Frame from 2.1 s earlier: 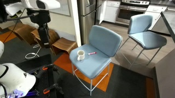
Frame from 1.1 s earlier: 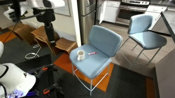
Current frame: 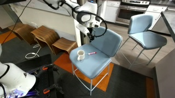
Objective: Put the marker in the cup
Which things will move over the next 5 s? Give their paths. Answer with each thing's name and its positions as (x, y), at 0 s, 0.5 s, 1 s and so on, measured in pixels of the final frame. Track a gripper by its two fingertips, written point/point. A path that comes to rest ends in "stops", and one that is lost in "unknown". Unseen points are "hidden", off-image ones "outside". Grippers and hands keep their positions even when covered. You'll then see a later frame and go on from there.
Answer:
gripper: (91, 42)/(85, 37) (97, 46)/(92, 42) (96, 52)/(93, 47) (94, 54)/(91, 49) (94, 54)/(92, 49) (95, 54)/(93, 51) (95, 54)/(93, 51) (95, 54)/(93, 50) (96, 54)/(94, 50) (96, 55)/(94, 52) (95, 52)/(95, 51)

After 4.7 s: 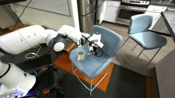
red and white marker: (92, 53) (92, 52) (93, 52) (94, 52) (91, 52) (88, 52) (85, 51) (85, 49) (85, 49) (85, 51) (83, 52)
gripper: (96, 55)/(95, 52) (95, 52)/(94, 51) (98, 52)/(98, 51) (97, 52)/(97, 51) (93, 54)/(93, 53) (90, 53)/(90, 52) (88, 50)/(88, 48) (87, 49)/(86, 48) (88, 48)/(88, 47) (88, 50)/(88, 49) (87, 51)/(86, 50)

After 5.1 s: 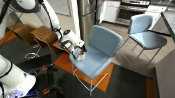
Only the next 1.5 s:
gripper: (86, 51)/(86, 50) (85, 52)/(85, 49) (83, 51)/(82, 46) (81, 53)/(80, 47)

